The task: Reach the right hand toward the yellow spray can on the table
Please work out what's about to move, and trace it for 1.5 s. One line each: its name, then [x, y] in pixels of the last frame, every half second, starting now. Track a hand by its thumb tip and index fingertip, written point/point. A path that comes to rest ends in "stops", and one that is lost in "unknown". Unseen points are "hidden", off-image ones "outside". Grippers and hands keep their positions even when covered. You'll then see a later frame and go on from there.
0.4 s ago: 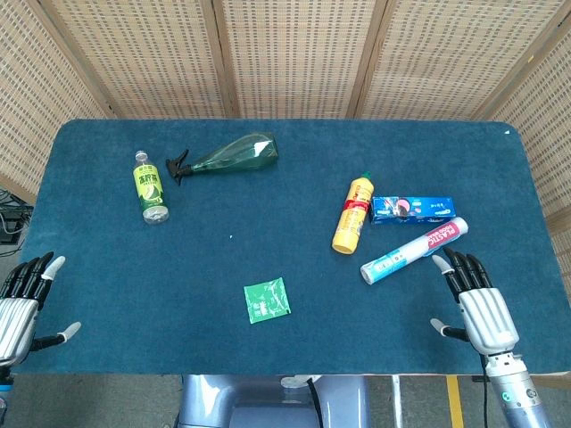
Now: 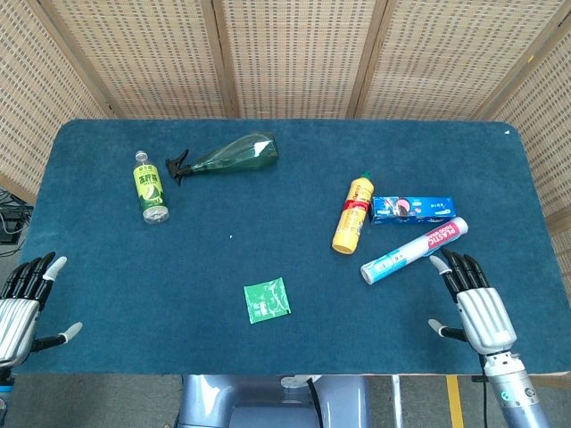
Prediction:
left robot hand: [80, 325]/[65, 258] [79, 324]/[63, 258] [51, 296]/[35, 246] [30, 294]/[35, 246]
right robot hand: [430, 321]/[431, 257] [428, 323]/[428, 259] [413, 314]/[413, 251] [353, 313]/[332, 278]

